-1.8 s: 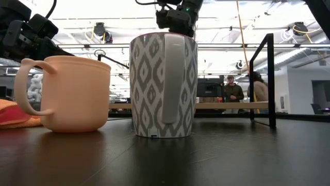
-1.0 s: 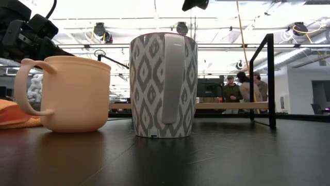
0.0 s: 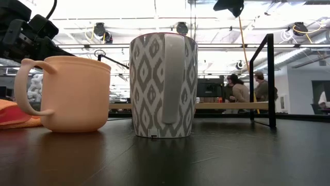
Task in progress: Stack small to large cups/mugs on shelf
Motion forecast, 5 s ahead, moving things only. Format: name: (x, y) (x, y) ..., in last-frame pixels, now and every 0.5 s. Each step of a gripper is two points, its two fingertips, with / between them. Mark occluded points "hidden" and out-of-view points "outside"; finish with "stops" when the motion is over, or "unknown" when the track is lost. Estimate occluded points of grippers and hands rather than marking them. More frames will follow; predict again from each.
left gripper: (76, 57)/(63, 70) (76, 57)/(63, 70) (76, 57)/(63, 70) (76, 57)/(63, 70) (76, 57)/(63, 70) (76, 57)/(63, 70) (76, 57)/(63, 70) (76, 57)/(63, 70) (76, 57)/(63, 70) (76, 57)/(63, 70) (79, 39)/(65, 60)
right gripper: (214, 10)/(237, 17) (224, 6)/(235, 26) (238, 6)/(244, 24) (252, 18)/(256, 36) (261, 29)/(264, 46) (263, 35)/(267, 53) (265, 37)/(268, 56) (267, 37)/(269, 58) stops

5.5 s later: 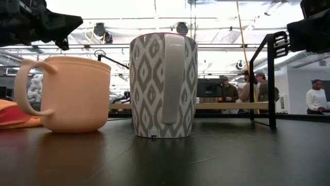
left gripper: (82, 21)/(67, 49) (97, 16)/(78, 40) (113, 12)/(88, 30) (141, 10)/(117, 29) (148, 7)/(124, 26) (156, 16)/(133, 32) (166, 28)/(145, 41) (176, 40)/(156, 49) (164, 51)/(151, 56) (162, 53)/(154, 56) (166, 63)/(156, 65)

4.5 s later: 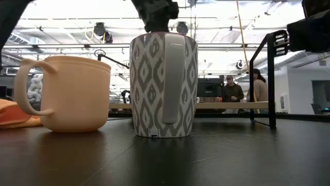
left gripper: (162, 53)/(154, 56) (166, 63)/(156, 65) (168, 69)/(157, 70) (169, 66)/(154, 68) (171, 70)/(154, 72) (173, 79)/(158, 81) (173, 81)/(159, 83) (172, 83)/(159, 85) stops
right gripper: (268, 35)/(270, 56) (268, 36)/(270, 58) (268, 37)/(270, 59) (268, 38)/(270, 59) (268, 39)/(270, 61) (269, 41)/(271, 63) stops

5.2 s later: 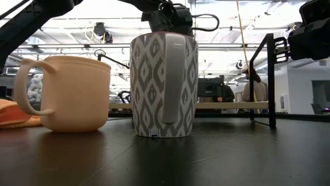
left gripper: (172, 85)/(160, 87) (173, 87)/(158, 89) (171, 88)/(161, 90) (169, 87)/(162, 90) (167, 86)/(162, 88) (166, 84)/(161, 86) (164, 83)/(160, 85) (163, 78)/(158, 80) (161, 68)/(157, 70) (156, 63)/(152, 65) (147, 60)/(143, 62)

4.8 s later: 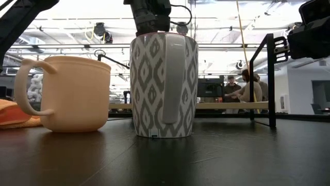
clear glass mug: hidden (130, 59) (131, 62) (132, 72) (133, 79) (134, 79) (134, 81) (132, 83) (131, 85) stops
left gripper: (153, 63)/(148, 65) (139, 56)/(135, 57) (135, 55)/(131, 56) (136, 63)/(131, 64) (137, 69)/(132, 70) (137, 69)/(133, 70) (138, 70)/(133, 71) (137, 72)/(132, 73) (136, 74)/(131, 75) stops

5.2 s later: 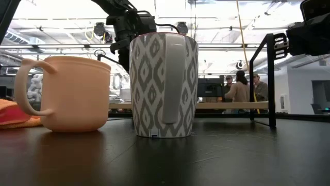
left gripper: (136, 75)/(130, 76) (136, 74)/(131, 75) (136, 74)/(131, 75) (137, 73)/(131, 74) (139, 73)/(131, 75) (143, 73)/(130, 76) (146, 68)/(130, 74) (147, 48)/(134, 52) (145, 34)/(141, 38) outside outside

